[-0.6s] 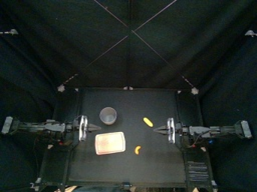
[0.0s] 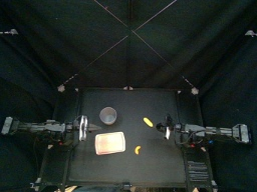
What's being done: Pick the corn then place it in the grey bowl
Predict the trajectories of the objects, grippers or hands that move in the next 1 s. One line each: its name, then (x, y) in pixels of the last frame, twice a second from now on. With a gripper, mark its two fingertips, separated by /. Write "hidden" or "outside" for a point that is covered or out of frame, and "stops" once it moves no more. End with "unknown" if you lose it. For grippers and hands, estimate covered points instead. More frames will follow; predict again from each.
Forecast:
right gripper: (156, 128)/(156, 126) (152, 123)/(153, 121) (149, 127)/(153, 119)

